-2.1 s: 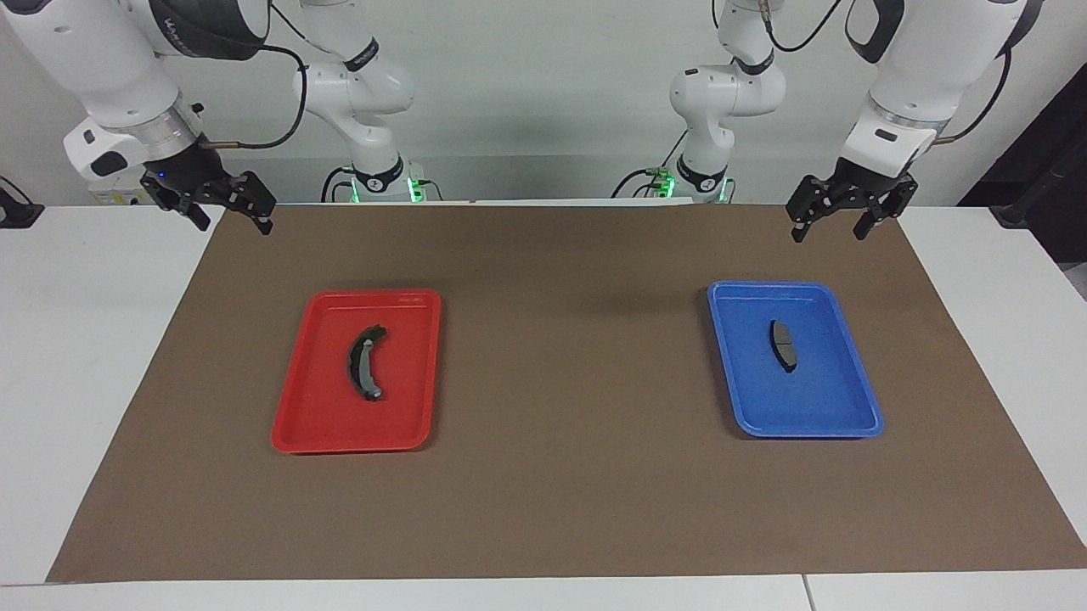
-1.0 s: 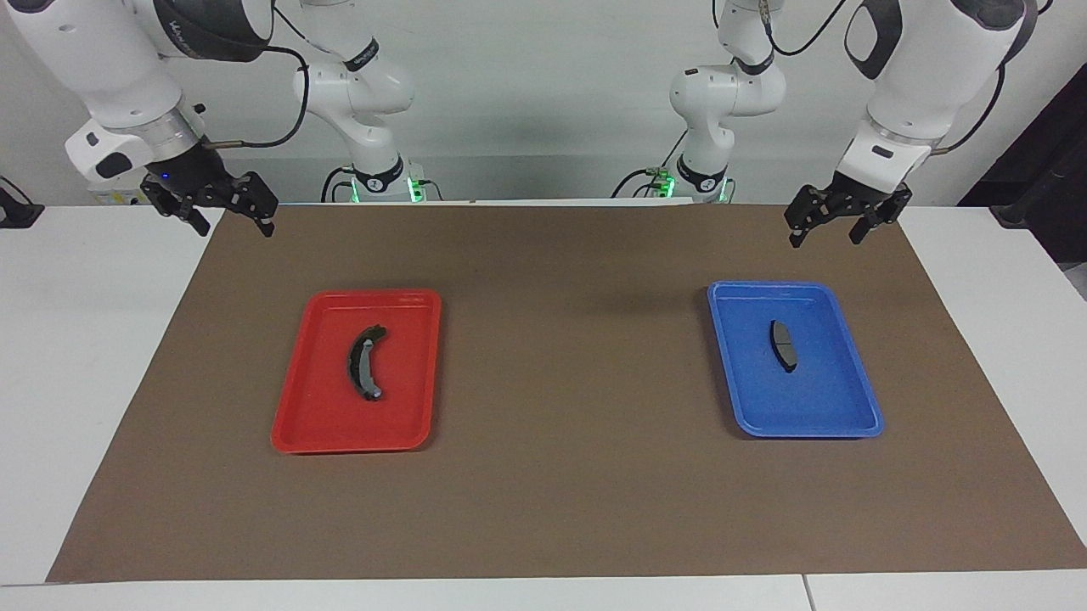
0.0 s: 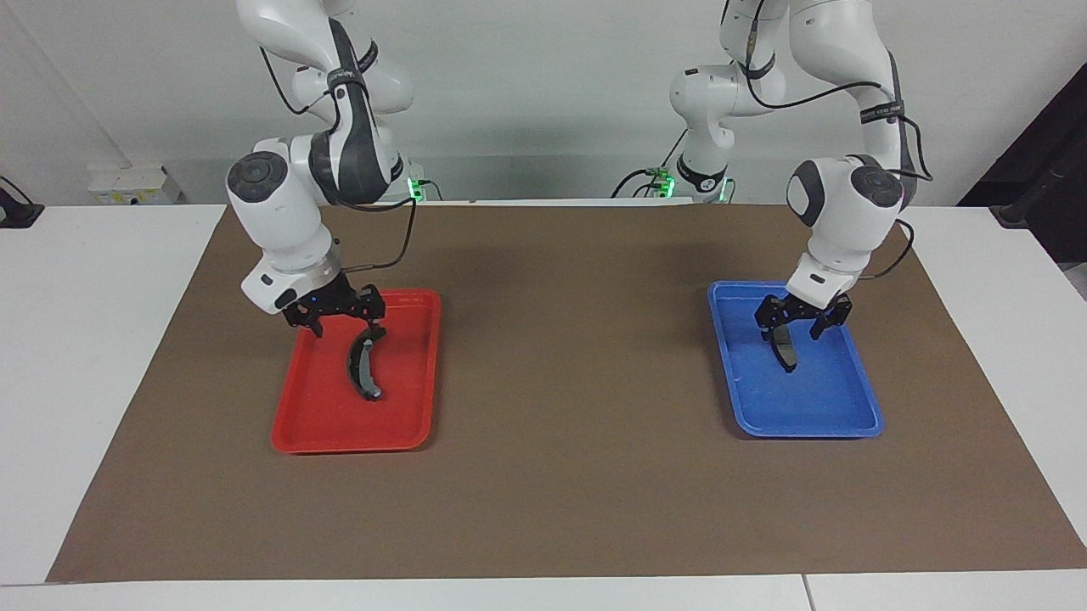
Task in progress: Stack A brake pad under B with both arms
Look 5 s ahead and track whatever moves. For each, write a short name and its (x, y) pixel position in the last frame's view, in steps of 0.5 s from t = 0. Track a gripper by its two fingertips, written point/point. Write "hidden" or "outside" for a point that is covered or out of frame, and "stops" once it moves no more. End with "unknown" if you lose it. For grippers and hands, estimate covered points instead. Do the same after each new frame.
curved dark brake shoe: (365, 363) (365, 363) (365, 363) (365, 363) (365, 363) (365, 363) (362, 361) (339, 348) (314, 335) stops
small dark brake pad: (783, 345) (783, 345) (783, 345) (788, 348) (782, 343) (678, 315) (575, 288) (533, 321) (524, 349) (537, 365) (542, 373)
robot's left gripper: (768, 340)/(813, 338) (758, 345)/(801, 343) (768, 346)/(790, 345) (776, 346)/(795, 345) (789, 338)/(808, 337) (655, 308)/(675, 305) (564, 281)/(584, 278) (516, 322)/(535, 321) (511, 349)/(529, 347) (529, 365)/(547, 364) (532, 373)/(550, 372)
robot's right gripper: (322, 335)/(372, 330) (338, 352)/(380, 347) (344, 357)/(379, 353) (345, 360)/(379, 355) (347, 361)/(375, 357) (351, 361)/(371, 358) (349, 359)/(370, 356) (330, 346)/(352, 343) (294, 326)/(317, 323) stops

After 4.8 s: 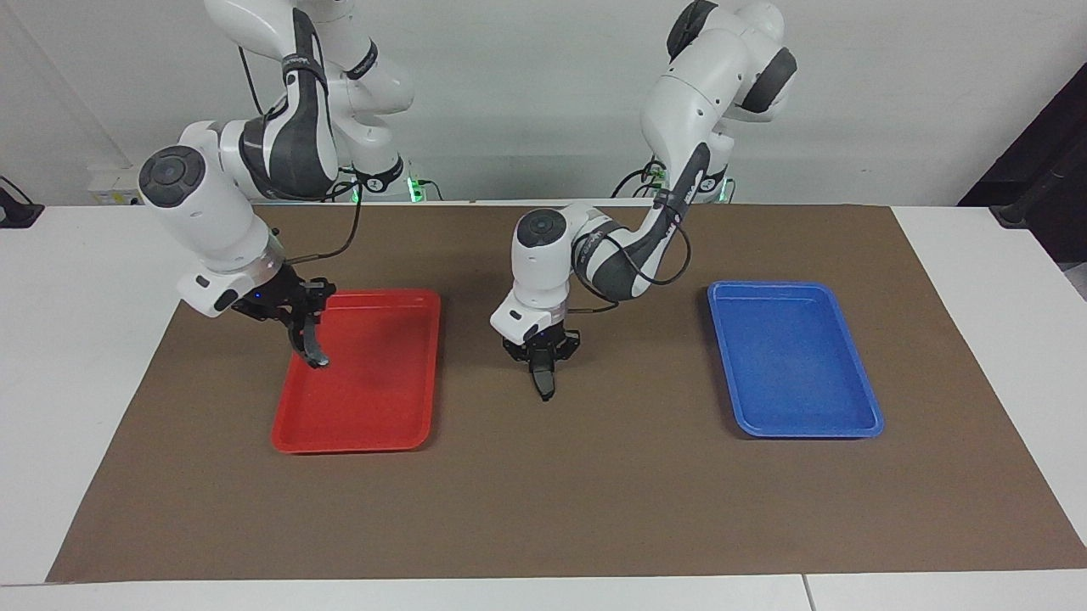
curved dark brake shoe: (307, 331) (314, 331) (355, 329) (402, 330) (493, 336) (539, 364) (543, 370) stops
robot's left gripper: (532, 373)/(550, 372) (524, 372)/(558, 370) (535, 362)/(583, 357) (615, 309)/(671, 304) (785, 287)/(843, 284) (819, 272)/(878, 270) (823, 254)/(882, 251) (820, 255)/(880, 252) (818, 255)/(877, 252) stops
robot's right gripper: (291, 323)/(315, 320) (294, 324)/(318, 320) (337, 320)/(361, 317) (382, 319)/(406, 317) (470, 326)/(494, 323) (518, 359)/(540, 355) (524, 368)/(545, 365) stops

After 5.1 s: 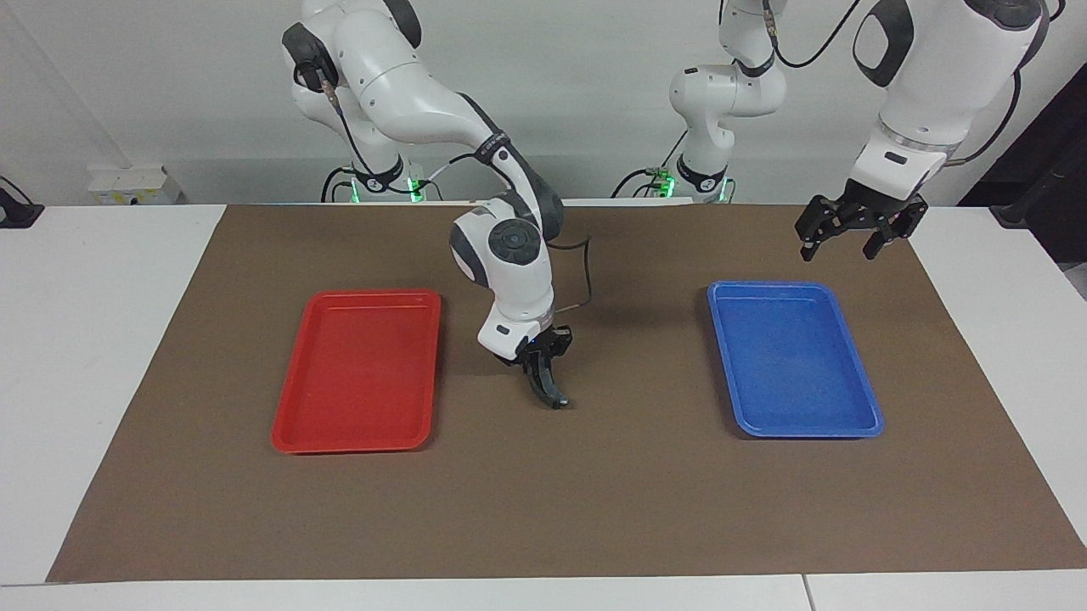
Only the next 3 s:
robot's right gripper: (525, 370)/(545, 366) (524, 369)/(543, 365) (514, 366)/(557, 356) (447, 332)/(500, 329) (305, 280)/(363, 283) (214, 232)/(273, 236) (198, 227)/(257, 231)

